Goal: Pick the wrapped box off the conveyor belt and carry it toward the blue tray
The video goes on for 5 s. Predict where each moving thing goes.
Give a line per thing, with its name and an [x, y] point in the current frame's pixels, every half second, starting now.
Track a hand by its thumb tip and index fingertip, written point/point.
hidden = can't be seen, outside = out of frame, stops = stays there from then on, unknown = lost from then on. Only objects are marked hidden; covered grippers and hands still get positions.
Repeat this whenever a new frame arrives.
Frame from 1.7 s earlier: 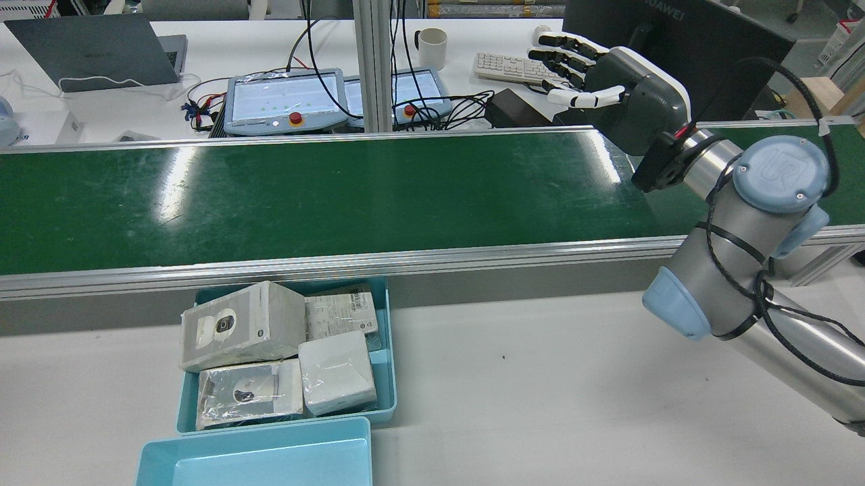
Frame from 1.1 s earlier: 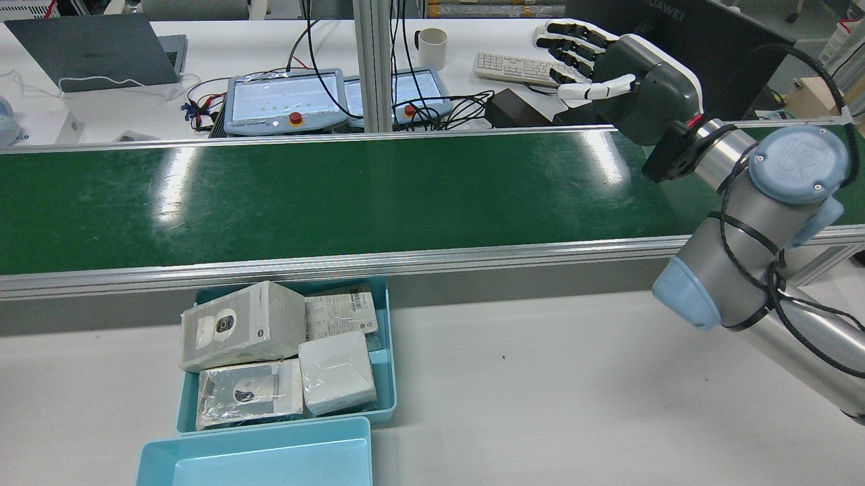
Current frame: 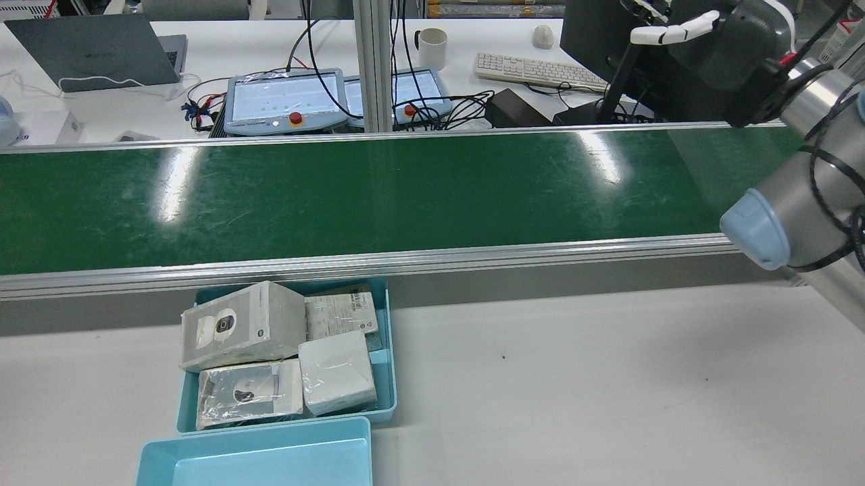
tall plastic-wrapped white box: hidden [2, 170] [6, 171] [12, 161] [18, 156] [27, 151] [43, 147] [61, 144] [80, 143] [102, 142] [124, 141]
black and white robot hand: [631, 36]/[620, 0] [659, 20]/[641, 0] [662, 15]/[646, 0] [627, 44]/[608, 1] [600, 61]/[586, 10] [577, 74]/[565, 21] [564, 78]/[551, 30] [561, 77]/[546, 30] stops

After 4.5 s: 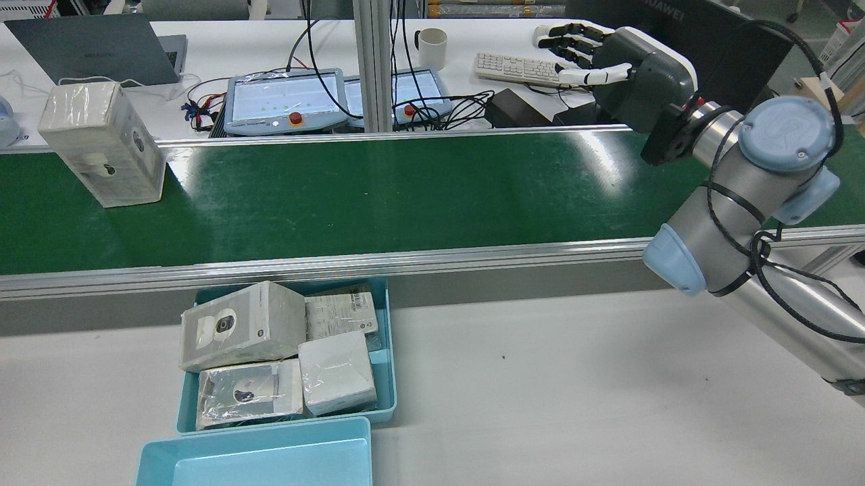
tall plastic-wrapped white box: [104, 142] [125, 140] [148, 140] [168, 139] [190, 139] [211, 138] [231, 137] [252, 136] [273, 135] [293, 134] [313, 134]
black and white robot hand: [560, 77]/[549, 32] [557, 77]/[550, 34] [554, 85]/[541, 46] [553, 91]/[535, 42] [553, 89]/[534, 37] [553, 83]/[535, 31] [553, 79]/[535, 27] [552, 76]/[535, 26] [548, 83]/[532, 34] [541, 97]/[527, 49] [535, 110]/[520, 61]

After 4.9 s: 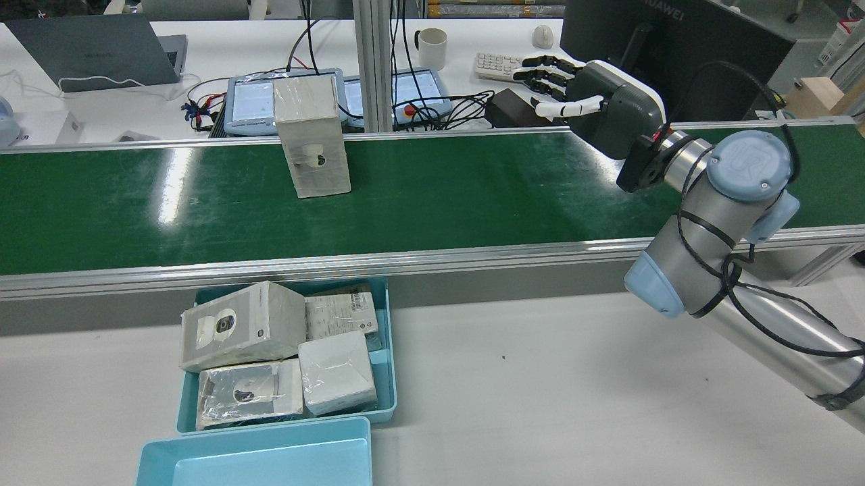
tall plastic-wrapped white box: [311, 134] [334, 134] [355, 132] [376, 132] [396, 131] [417, 131] [436, 131] [454, 131] [475, 130] [495, 129] [511, 128]
black and white robot hand: [535, 109]/[522, 62] [530, 116]/[510, 55] [527, 119]/[508, 62] [526, 123]/[508, 68] [525, 128]/[507, 74] [525, 132]/[507, 80] [526, 131]/[509, 79] [528, 131]/[511, 78] [526, 130]/[510, 78] [525, 130]/[511, 78] [524, 130]/[517, 79]

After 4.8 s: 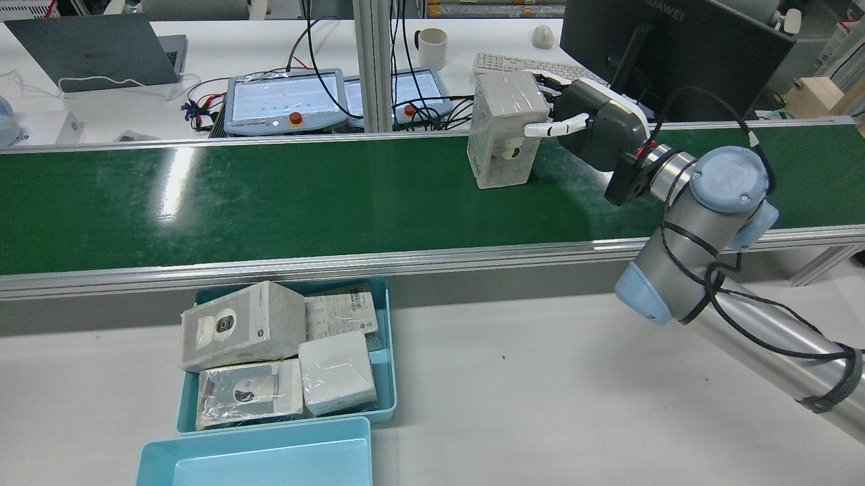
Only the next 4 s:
tall plastic-wrapped white box: [507, 128] [522, 128] [537, 127] [517, 126] [458, 161] [388, 223] [318, 285] [294, 295] [297, 288]
black and white robot hand: [524, 130]/[514, 78] [524, 131]/[526, 80] [535, 133]/[537, 77] [521, 121]/[518, 60] [462, 154]/[459, 87] [387, 229]/[384, 153] [313, 305]/[310, 219] [277, 311]/[271, 206] [287, 289]/[276, 173]

